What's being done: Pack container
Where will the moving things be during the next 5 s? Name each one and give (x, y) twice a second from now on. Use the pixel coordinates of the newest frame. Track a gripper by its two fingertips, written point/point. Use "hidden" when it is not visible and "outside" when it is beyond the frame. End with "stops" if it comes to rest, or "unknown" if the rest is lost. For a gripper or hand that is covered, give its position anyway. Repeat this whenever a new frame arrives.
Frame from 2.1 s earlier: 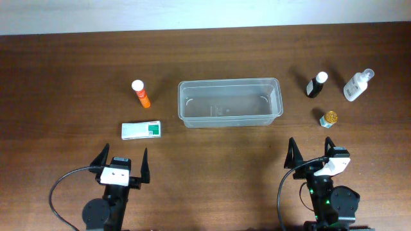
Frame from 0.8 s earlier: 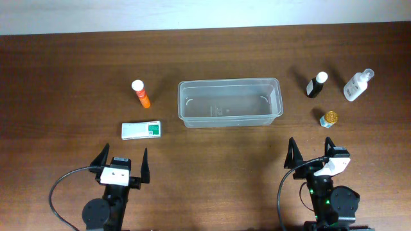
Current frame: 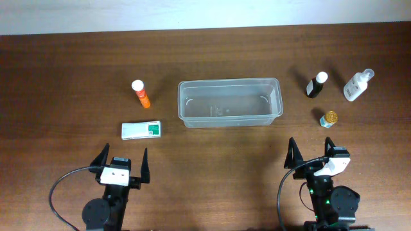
robot's right gripper: (292, 140)/(323, 139) (292, 140)/(323, 139) (284, 142)/(314, 138) (279, 150)/(312, 129) (298, 94)/(333, 89) (303, 69)/(338, 66) (318, 77)/(352, 76) (309, 86)/(337, 85) (307, 86)/(330, 86) (306, 81)/(328, 81) (304, 83)/(325, 83)

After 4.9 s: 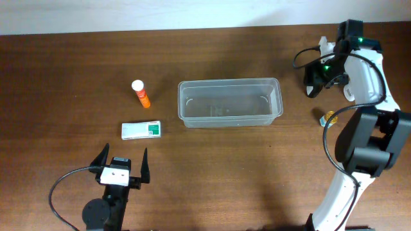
dark bottle with white cap: (317, 85) (317, 85) (317, 85) (317, 85) (317, 85) (317, 85) (317, 80) (316, 79) (316, 78) (306, 87) (287, 96)
robot's right gripper: (305, 82)/(326, 81) (305, 84)/(323, 83) (305, 83)/(323, 83) (307, 82)/(322, 82) (308, 85)/(320, 84) (312, 85)/(318, 85) (313, 80)/(318, 80) (316, 66)/(322, 66) (307, 52)/(314, 52) (306, 91)/(312, 90) (284, 95)/(290, 94)

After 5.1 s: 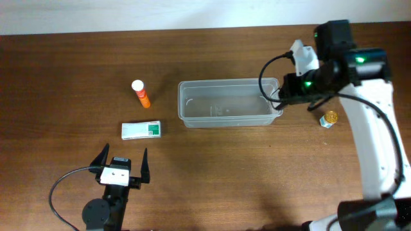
dark bottle with white cap: (284, 97) (263, 96) stops
robot's right gripper: (281, 95)/(286, 94) (259, 95)/(264, 94) (258, 91)/(263, 91) (258, 93)/(263, 93) (257, 96)/(264, 95) (258, 94)/(265, 94) (263, 85)/(273, 85) (291, 53)/(313, 52) (350, 58)/(383, 61) (362, 61)/(394, 63) (351, 74)/(376, 74)

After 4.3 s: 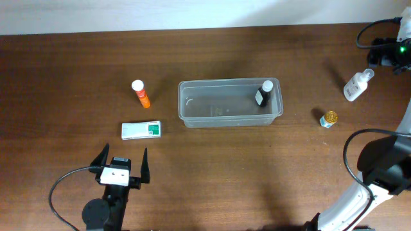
white bottle with clear cap: (358, 85) (358, 85) (358, 85) (358, 85) (358, 85) (356, 86) (356, 81) (360, 51) (324, 53) (294, 63) (270, 81)
robot's right gripper: (368, 57)/(401, 60) (352, 72)/(380, 72) (351, 77)/(374, 77) (347, 83)/(369, 83) (352, 83)/(363, 83) (352, 83)/(359, 84) (349, 83)/(355, 84) (359, 48)/(365, 49) (323, 45)/(330, 45) (291, 60)/(299, 60) (265, 73)/(273, 73)

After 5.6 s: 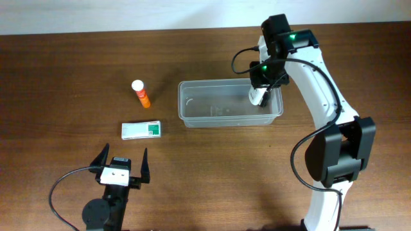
robot's right gripper: (255, 86)/(261, 85) (249, 89)/(255, 88) (250, 89)/(257, 89) (251, 89)/(257, 89) (251, 92)/(257, 91) (249, 93)/(257, 92) (248, 91)/(256, 91) (253, 60)/(266, 59) (310, 51)/(327, 51) (342, 89)/(367, 96) (325, 108)/(353, 126)

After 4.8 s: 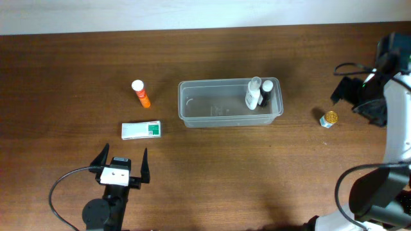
robot's right gripper: (334, 103)/(364, 120) (325, 103)/(350, 119) (318, 110)/(341, 123) (317, 112)/(338, 124) (319, 112)/(337, 123) (318, 113)/(337, 124) (318, 114)/(336, 125) (318, 117)/(334, 126) (319, 118)/(332, 125) stops

